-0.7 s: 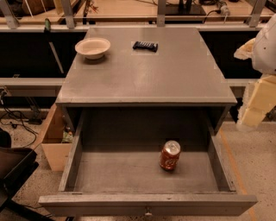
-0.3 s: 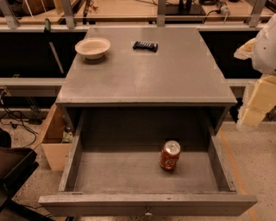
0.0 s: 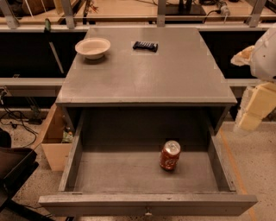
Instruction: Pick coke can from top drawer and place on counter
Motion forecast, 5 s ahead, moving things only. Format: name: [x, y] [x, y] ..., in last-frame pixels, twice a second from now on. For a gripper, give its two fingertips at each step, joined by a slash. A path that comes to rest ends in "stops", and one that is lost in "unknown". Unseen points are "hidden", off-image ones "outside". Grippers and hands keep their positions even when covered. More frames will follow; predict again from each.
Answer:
robot gripper: [232, 61]/[237, 131] [229, 82]/[234, 148] [225, 102]/[231, 164] [219, 114]/[223, 179] [216, 118]/[219, 183] [208, 119]/[209, 180] [189, 122]/[185, 172] [182, 123]/[177, 171] [175, 128]/[170, 171] [167, 134]/[163, 166] [163, 140]/[160, 159]

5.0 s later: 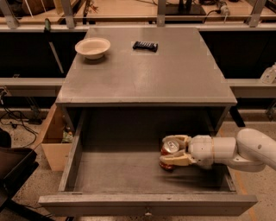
red coke can: [169, 155] [169, 153] [173, 139] [174, 113] [166, 77] [161, 52] [164, 50] [169, 49] [173, 51] [175, 53] [173, 53]
robot gripper: [163, 140]/[160, 159] [162, 138]/[160, 156] [165, 123]/[163, 141] [166, 96]/[164, 113] [159, 58]/[155, 73] [155, 33]/[150, 45] [158, 32]/[153, 43] [162, 31]/[158, 41] [168, 34]/[164, 44] [171, 38]/[166, 47] [169, 38]/[164, 47]

